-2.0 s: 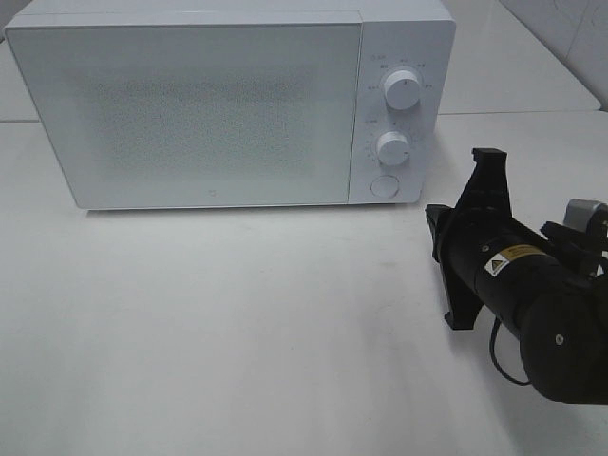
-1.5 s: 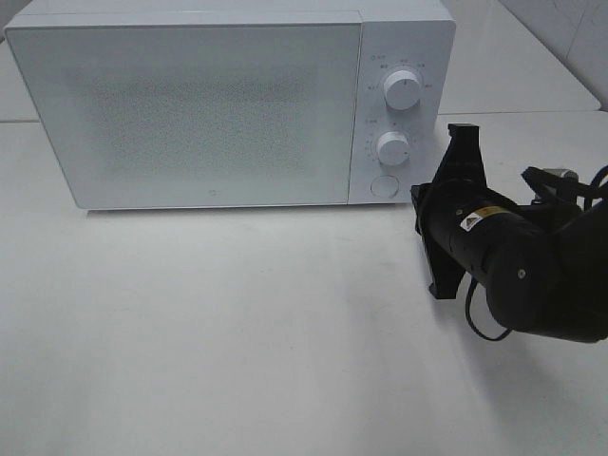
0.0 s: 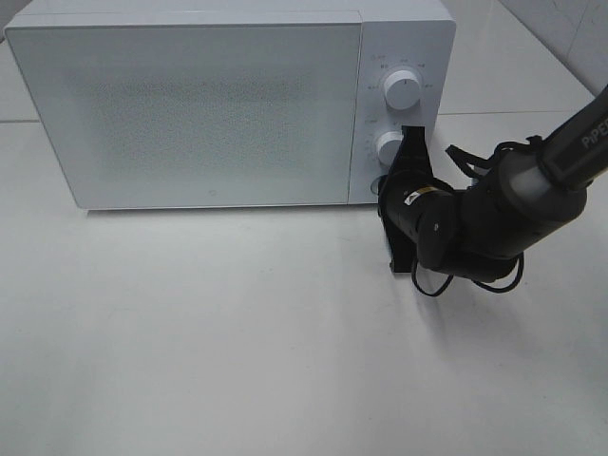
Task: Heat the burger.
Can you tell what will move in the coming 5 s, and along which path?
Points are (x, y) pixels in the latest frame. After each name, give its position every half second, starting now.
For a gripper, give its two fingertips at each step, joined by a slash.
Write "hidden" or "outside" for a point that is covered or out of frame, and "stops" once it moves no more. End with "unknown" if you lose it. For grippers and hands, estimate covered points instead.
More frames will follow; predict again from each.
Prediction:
white microwave door: (194, 114) (193, 117) (183, 141) (145, 192) (133, 202) (122, 212) stops
right gripper: (385, 182)/(387, 189) (381, 181)/(383, 188) (381, 182)/(383, 189) (380, 182)/(382, 189) (380, 180)/(382, 186) (380, 177)/(382, 184) (377, 197)/(377, 205) (374, 223)/(371, 232) (362, 249)/(361, 260) (385, 252)/(388, 260) (397, 254)/(406, 261)

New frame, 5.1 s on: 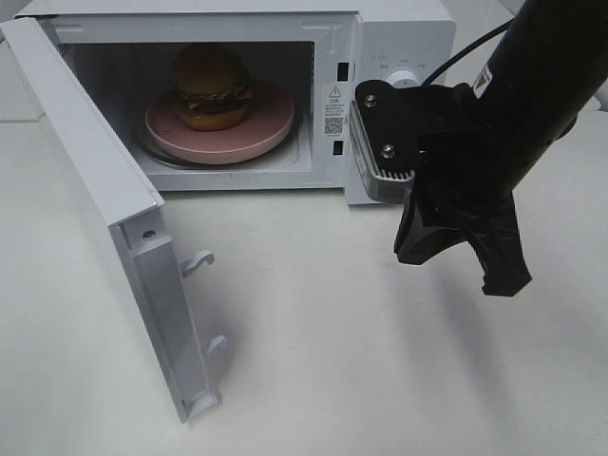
right gripper: (399, 255)/(409, 261) (415, 247)/(423, 254) (426, 241)/(432, 246) (395, 229)/(403, 233) (348, 205)/(363, 208) (308, 189)/(327, 194) (285, 177)/(299, 189) (263, 164)/(271, 185) (244, 155)/(249, 182) (235, 151)/(240, 180) (232, 148)/(237, 174)

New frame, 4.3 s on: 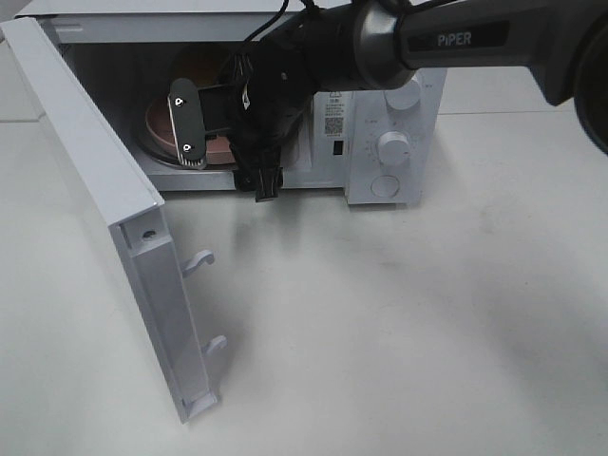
pink plate: (219, 123) (219, 123) (219, 123) (219, 123) (223, 123) (226, 123) (226, 128) (224, 134) (223, 141) (226, 151) (246, 161)
burger: (211, 87) (211, 87) (211, 87) (211, 87) (214, 88) (216, 88) (217, 92) (215, 98) (213, 104) (214, 109) (230, 114)
right gripper: (236, 152)/(241, 182) (233, 149)/(238, 177) (231, 146)/(235, 171) (228, 142)/(232, 165) (234, 143)/(236, 162) (239, 144)/(240, 159) (244, 149)/(245, 162) (248, 156)/(249, 169) (252, 164)/(253, 176) (259, 176)/(260, 189) (283, 191)/(285, 203)

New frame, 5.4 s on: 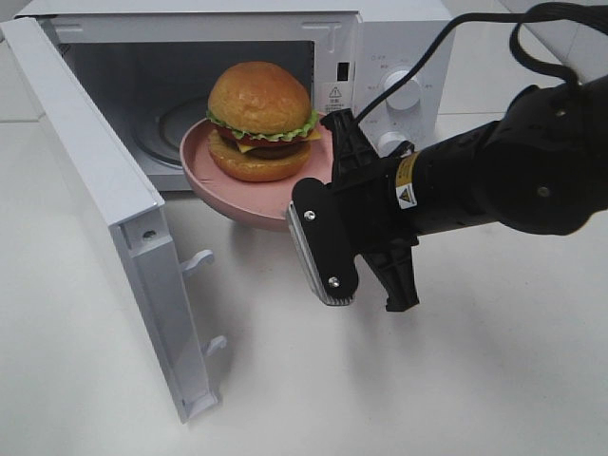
pink plate: (278, 172) (335, 190) (391, 207) (477, 225) (553, 229) (588, 199) (603, 176) hidden hidden hidden hidden
burger: (262, 122) (313, 135) (364, 148) (440, 159) (520, 165) hidden hidden hidden hidden hidden hidden
right gripper: (319, 205)/(321, 219) (377, 238)/(384, 254) (435, 270)/(447, 289) (518, 296)/(530, 318) (586, 301)/(595, 325) outside outside outside outside outside (592, 287)/(594, 304)

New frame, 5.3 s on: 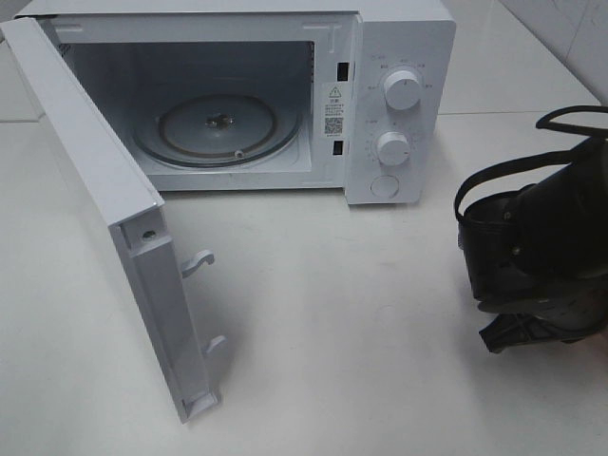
right gripper: (579, 304)/(581, 321) (567, 318)/(566, 334) (567, 319)/(562, 340) (571, 316)/(562, 344) (574, 313)/(562, 348) outside outside outside outside outside outside

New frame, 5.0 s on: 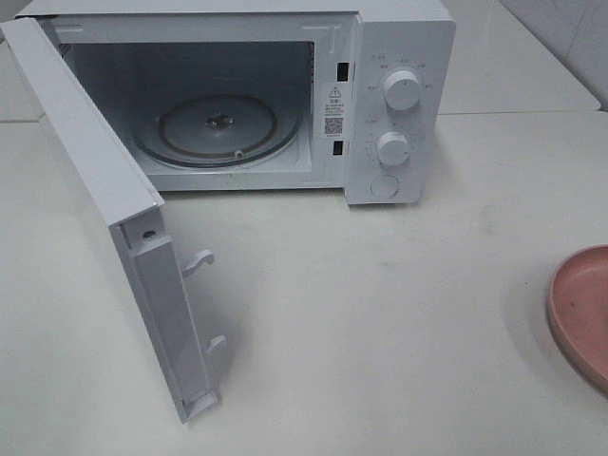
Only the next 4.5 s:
white microwave door: (120, 214) (120, 214) (120, 214) (120, 214) (120, 214) (141, 196) (179, 157) (192, 126) (194, 118) (194, 115)
left gripper: outside outside outside outside (9, 159)/(14, 169) (90, 172)/(94, 181) (153, 143)/(158, 150) (196, 107)/(204, 112) (222, 99)/(230, 103) (244, 98)/(252, 102)

